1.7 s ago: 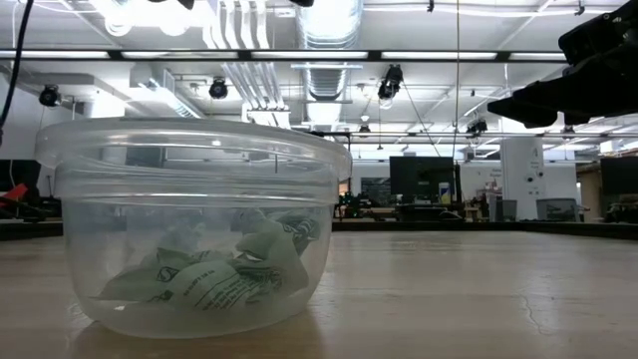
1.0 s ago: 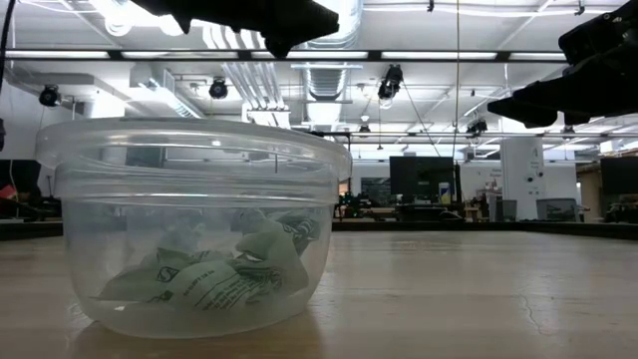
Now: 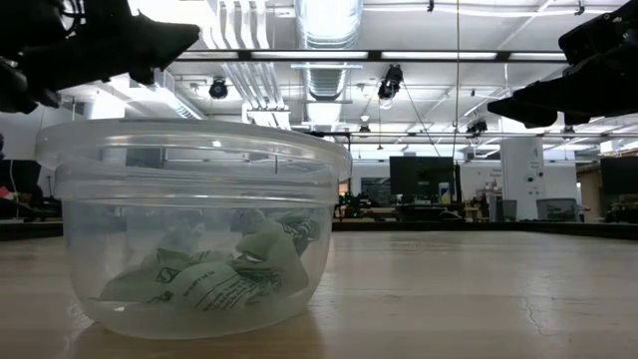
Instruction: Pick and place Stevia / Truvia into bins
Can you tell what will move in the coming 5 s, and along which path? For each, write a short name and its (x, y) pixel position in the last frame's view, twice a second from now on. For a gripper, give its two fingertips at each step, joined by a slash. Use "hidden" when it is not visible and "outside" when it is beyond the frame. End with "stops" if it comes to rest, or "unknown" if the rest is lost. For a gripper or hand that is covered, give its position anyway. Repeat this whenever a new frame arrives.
robot's left gripper: (190, 30)/(191, 25) (170, 38)/(171, 32) (155, 32)/(155, 26) (160, 61)/(160, 56) (167, 97)/(167, 95) (171, 128)/(170, 128) (169, 131)/(165, 132) stops

